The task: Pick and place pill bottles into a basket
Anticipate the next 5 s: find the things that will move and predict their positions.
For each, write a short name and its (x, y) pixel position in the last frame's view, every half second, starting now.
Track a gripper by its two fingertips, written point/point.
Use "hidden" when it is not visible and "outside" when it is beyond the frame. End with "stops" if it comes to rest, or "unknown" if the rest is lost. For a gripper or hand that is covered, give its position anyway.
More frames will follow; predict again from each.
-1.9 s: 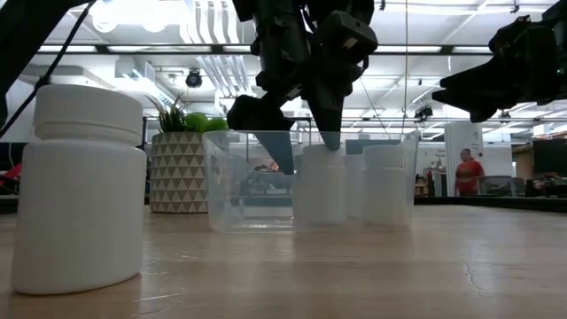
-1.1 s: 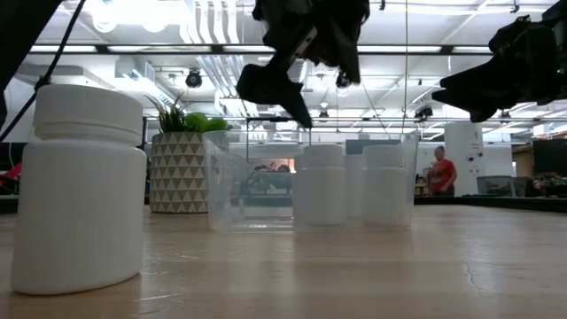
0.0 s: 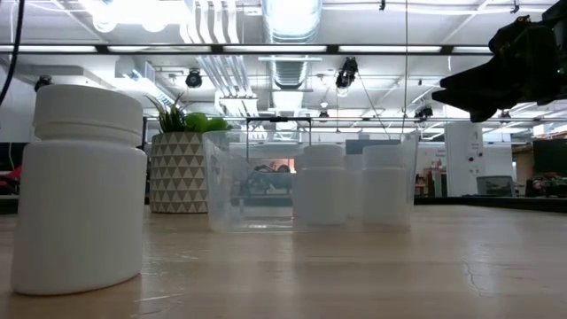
white pill bottle: (80, 191) (80, 191) (80, 191) (80, 191) (80, 191) (80, 191) (80, 191) (80, 191) (83, 191) (86, 188) (116, 136)
robot's left gripper: outside outside outside outside outside (169, 28)/outside (160, 101)/outside (151, 157)/(82, 72) (123, 174)/(55, 124) (136, 146)/(95, 99) (138, 122)/(114, 79)

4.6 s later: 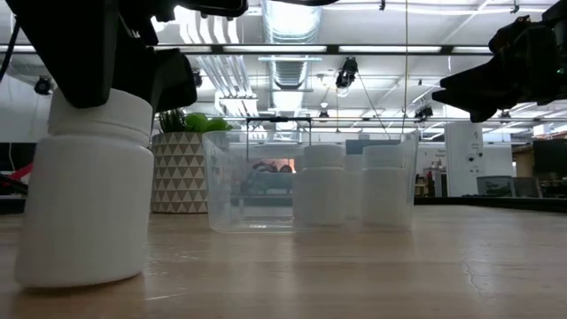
white pill bottle: (87, 188) (124, 124) (210, 66) (280, 55) (292, 87) (274, 117) (270, 144) (260, 167) (251, 178) (251, 182) (251, 184)
robot's left gripper: (136, 143)/(98, 97) (150, 97)/(128, 47) (226, 45)/(229, 4) (288, 33)/(299, 3) (289, 68)/(298, 50) (273, 94)/(280, 84) (275, 120)/(281, 111) (264, 144)/(269, 138) (256, 155)/(260, 150) stops

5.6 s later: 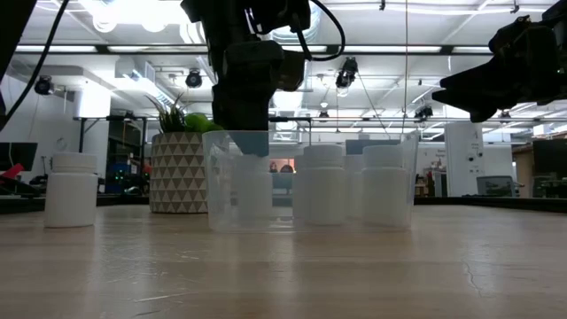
robot's left gripper: (257, 157)/(263, 151) (264, 133)/(275, 120) (257, 48)/(268, 18) outside (161, 29)/outside (131, 72)/(128, 47) (76, 105)/(112, 90) (71, 140)/(108, 134) (65, 141)/(101, 136) (64, 143)/(100, 138) (69, 152)/(105, 146)

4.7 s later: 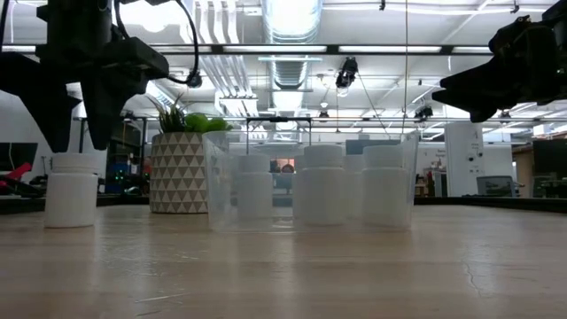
white pill bottle: (252, 186) (252, 186) (252, 186) (252, 186) (252, 186) (252, 186) (261, 186) (268, 186) stops
white pill bottle: (72, 191) (72, 191) (72, 191) (72, 191) (72, 191) (89, 186) (155, 131) (217, 75) (245, 49) (242, 53) (254, 70)
white pill bottle: (322, 185) (322, 185) (322, 185) (322, 185) (322, 185) (322, 185) (338, 185) (350, 185) stops
white pill bottle: (384, 185) (384, 185) (384, 185) (384, 185) (384, 185) (384, 185) (400, 185) (412, 185) stops
clear plastic basket: (310, 181) (310, 181) (310, 181) (310, 181) (310, 181) (310, 181) (326, 181) (338, 181) stops
robot's left gripper: (63, 147)/(98, 143) (66, 154)/(103, 148) (59, 159)/(95, 155) (60, 167)/(97, 161) (59, 169)/(95, 164) (80, 166)/(103, 160) (144, 130)/(163, 114) (196, 72)/(210, 47) (226, 47)/(239, 19) (217, 42)/(227, 25) (228, 69)/(236, 58)

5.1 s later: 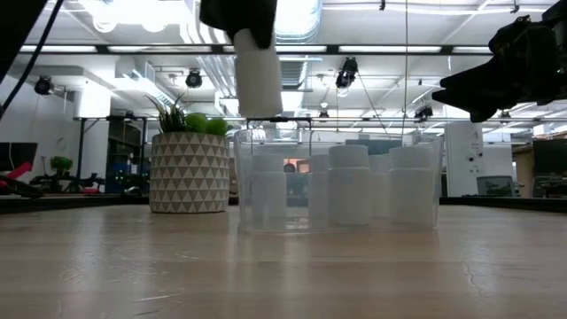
white pill bottle: (258, 74) (288, 84) (283, 129) (280, 153) (278, 171) (276, 185) stops
robot's left gripper: (244, 64)/(253, 52) (275, 69)/(289, 58) (275, 109)/(290, 101) (265, 145)/(281, 140) (255, 159)/(277, 153) (322, 80)/(341, 56) outside outside outside outside outside

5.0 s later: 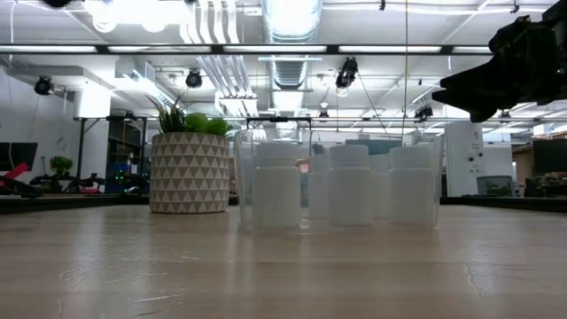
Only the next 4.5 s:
robot's left gripper: outside outside outside outside (124, 9)/outside (128, 72)/(99, 52) (129, 94)/(109, 86) (135, 73)/(117, 64) (137, 94)/(118, 91) (138, 92)/(120, 87)

